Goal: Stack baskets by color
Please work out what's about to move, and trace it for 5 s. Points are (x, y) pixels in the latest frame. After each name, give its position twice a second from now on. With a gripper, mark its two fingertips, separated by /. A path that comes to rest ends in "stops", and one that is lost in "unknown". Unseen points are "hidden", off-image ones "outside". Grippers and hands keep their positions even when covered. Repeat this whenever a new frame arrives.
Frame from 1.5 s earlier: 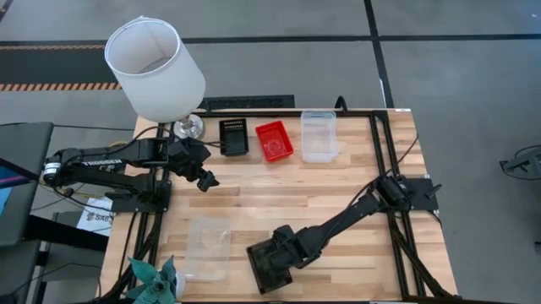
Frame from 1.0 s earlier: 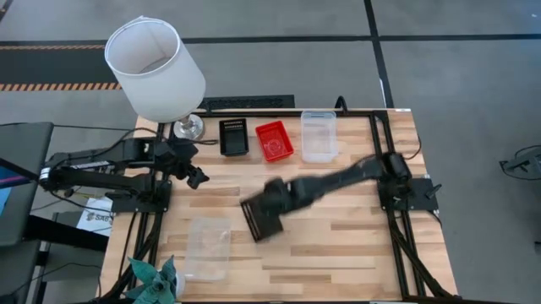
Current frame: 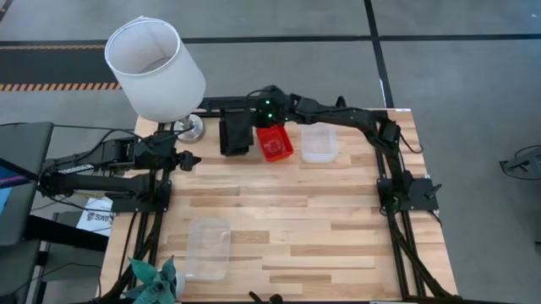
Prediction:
clear plastic container: (208, 249) (208, 249) (208, 249) (208, 249) (208, 249) (208, 249) (208, 249) (208, 249) (209, 250) (222, 254) (267, 264)
robot's left gripper: (192, 158)/(201, 159) (192, 157)/(201, 158) (192, 157)/(201, 158) (192, 157)/(201, 158) (192, 157)/(201, 158) (192, 167)/(201, 169) (180, 192)/(189, 198) (185, 207)/(193, 215) (182, 225)/(193, 233) (209, 248)/(220, 253) (262, 243)/(271, 245)
robot's right gripper: (248, 123)/(249, 123) (238, 128)/(238, 128) (245, 126)/(245, 126) (244, 126)/(246, 126) (244, 128)/(248, 128) (247, 131)/(252, 130) (271, 187)/(277, 183) (287, 220)/(293, 216) (296, 232)/(302, 227) (304, 238)/(310, 232) (305, 246)/(312, 242)

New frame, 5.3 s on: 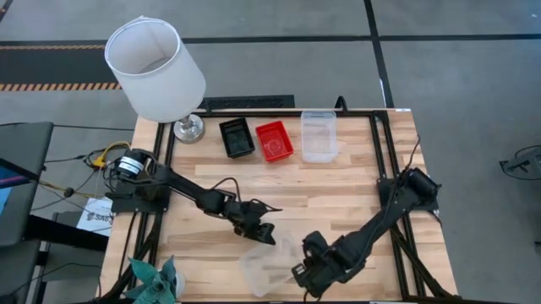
clear plastic container: (272, 264) (274, 263) (286, 231) (292, 218) (291, 219) (287, 219) (285, 216) (300, 155) (321, 105) (321, 118) (322, 123)
robot's left gripper: (266, 241)/(275, 244) (266, 241)/(274, 244) (266, 232)/(274, 234) (267, 215)/(272, 218) (250, 202)/(257, 207) (250, 200)/(256, 206) (238, 189)/(243, 195) (218, 162)/(223, 167) (214, 151)/(221, 154) (212, 144)/(219, 146) (211, 143)/(219, 144)
robot's right gripper: (306, 260)/(312, 256) (304, 253)/(309, 249) (300, 207)/(306, 203) (306, 189)/(312, 185) (306, 217)/(315, 215) (298, 226)/(309, 226) (302, 219)/(302, 219) (312, 163)/(312, 163) (333, 112)/(333, 112) (335, 116)/(335, 116) (333, 125)/(333, 125)

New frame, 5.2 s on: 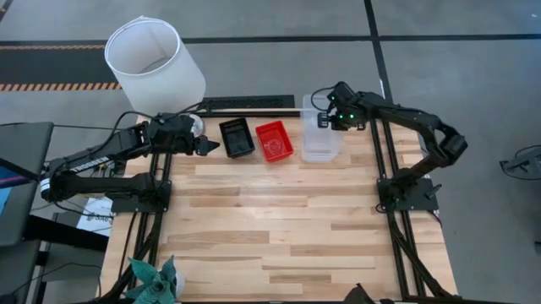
clear plastic container: (323, 122) (322, 125) (322, 124) (320, 126) (319, 126) (317, 128) (317, 130) stops
robot's left gripper: (211, 143)/(219, 144) (211, 143)/(219, 144) (211, 143)/(219, 144) (211, 143)/(219, 144) (211, 143)/(219, 144) (211, 143)/(219, 144) (211, 143)/(219, 144) (211, 142)/(219, 144) (207, 138)/(214, 140) (188, 126)/(190, 137) (196, 150)/(192, 162)
robot's right gripper: (331, 128)/(331, 128) (332, 129)/(332, 129) (332, 129)/(333, 129) (332, 130)/(333, 130) (331, 129)/(332, 129) (328, 131)/(331, 131) (328, 131)/(331, 131) (326, 133)/(336, 133) (328, 117)/(340, 114) (333, 128)/(339, 118) (339, 159)/(338, 147)

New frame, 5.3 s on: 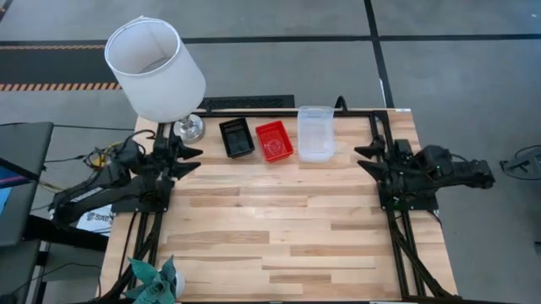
robot's left gripper: (203, 152)/(200, 163) (210, 161)/(208, 171) (213, 166)/(212, 178) stops
robot's right gripper: (356, 162)/(353, 148) (349, 175)/(346, 162) (342, 178)/(341, 164) (340, 174)/(340, 161) (339, 175)/(339, 162) stops

